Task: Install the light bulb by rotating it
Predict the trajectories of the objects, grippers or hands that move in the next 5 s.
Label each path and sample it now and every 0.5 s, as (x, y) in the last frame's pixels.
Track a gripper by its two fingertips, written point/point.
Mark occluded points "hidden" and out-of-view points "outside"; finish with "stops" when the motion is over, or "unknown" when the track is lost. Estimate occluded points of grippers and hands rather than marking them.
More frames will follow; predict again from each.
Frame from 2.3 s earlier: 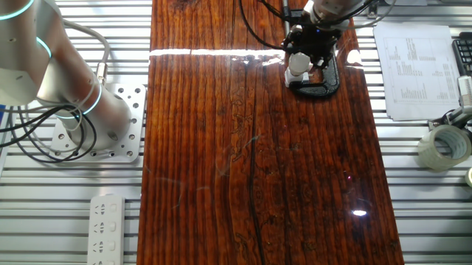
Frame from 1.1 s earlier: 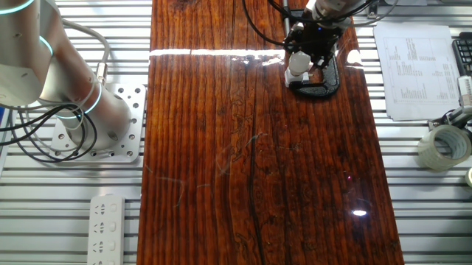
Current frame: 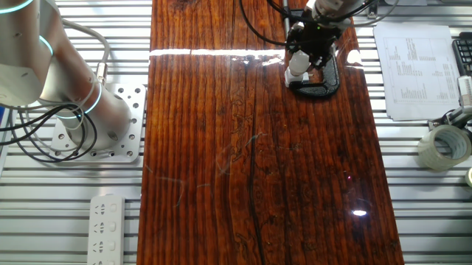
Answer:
gripper: (293, 59)/(307, 69) (293, 59)/(306, 70) (294, 57)/(306, 69) (295, 57)/(306, 70) (296, 57)/(305, 71) (297, 57)/(304, 72) (298, 57)/(303, 72) stops

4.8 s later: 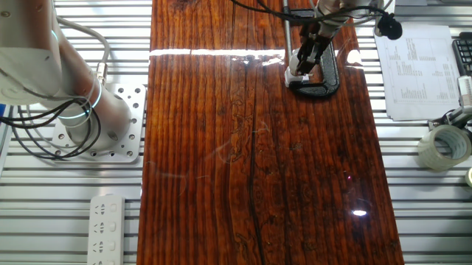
gripper: (302, 58)/(299, 72) (301, 56)/(301, 73) (299, 49)/(304, 77) (294, 44)/(313, 74) (289, 45)/(319, 68) (288, 50)/(320, 61) (288, 54)/(318, 55) (288, 56)/(315, 50) (287, 57)/(311, 47) (283, 59)/(306, 46) (283, 62)/(299, 50)

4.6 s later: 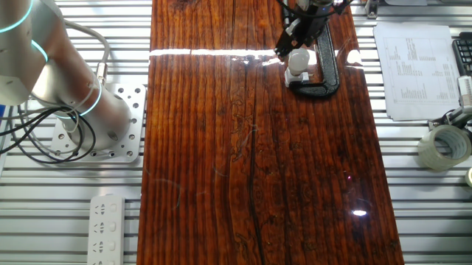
gripper: (282, 59)/(305, 46) (282, 62)/(298, 50) (282, 64)/(298, 52) (287, 66)/(306, 52) (285, 69)/(305, 52) (289, 71)/(304, 58) (290, 71)/(303, 57) (291, 71)/(302, 55) (291, 73)/(303, 51) (295, 71)/(303, 54) (296, 72)/(304, 54)

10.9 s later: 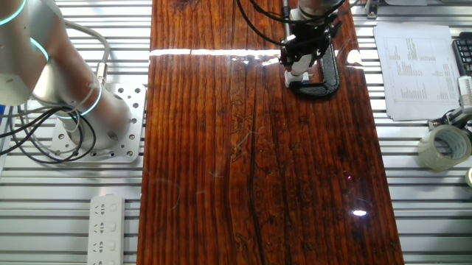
gripper: (291, 68)/(308, 65) (291, 67)/(308, 67) (291, 65)/(308, 69) (291, 64)/(307, 71) (292, 62)/(306, 72) (294, 61)/(304, 73) (296, 60)/(303, 74) (297, 60)/(301, 75) stops

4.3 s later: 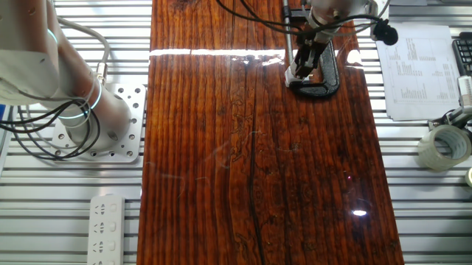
gripper: (300, 60)/(298, 75) (301, 60)/(297, 75) (300, 60)/(298, 75) (301, 55)/(299, 78) (302, 45)/(307, 77) (295, 44)/(316, 72) (289, 48)/(323, 65) (286, 53)/(324, 55) (289, 58)/(321, 45) (294, 61)/(312, 43) (294, 66)/(307, 44)

